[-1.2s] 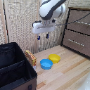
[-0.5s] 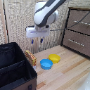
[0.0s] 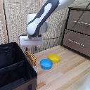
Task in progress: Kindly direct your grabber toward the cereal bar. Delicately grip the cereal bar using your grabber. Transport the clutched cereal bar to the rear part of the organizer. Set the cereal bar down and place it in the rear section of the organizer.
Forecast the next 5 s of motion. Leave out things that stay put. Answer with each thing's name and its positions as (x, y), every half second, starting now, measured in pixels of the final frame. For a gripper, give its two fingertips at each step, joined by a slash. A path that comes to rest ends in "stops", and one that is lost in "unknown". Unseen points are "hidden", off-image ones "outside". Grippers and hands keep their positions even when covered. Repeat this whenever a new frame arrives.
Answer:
granola bar box: (31, 60) (31, 60) (31, 60) (30, 58) (32, 51) (33, 41) (34, 33) (30, 35) (25, 37) (19, 35) (14, 33)
gripper: (36, 49)/(27, 50) (33, 56)/(25, 58) (32, 56)/(26, 58) (30, 56)/(28, 57) (32, 47)/(29, 47) (35, 37)/(32, 38) (37, 30)/(35, 30) (36, 31)/(33, 31) (30, 34)/(28, 34) (25, 30)/(23, 30) (19, 30)/(18, 29)

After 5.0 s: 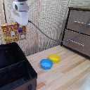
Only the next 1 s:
granola bar box: (14, 33) (10, 39) (6, 44)
gripper: (19, 30)/(18, 29) (14, 36)/(12, 35) (9, 41)/(8, 40)

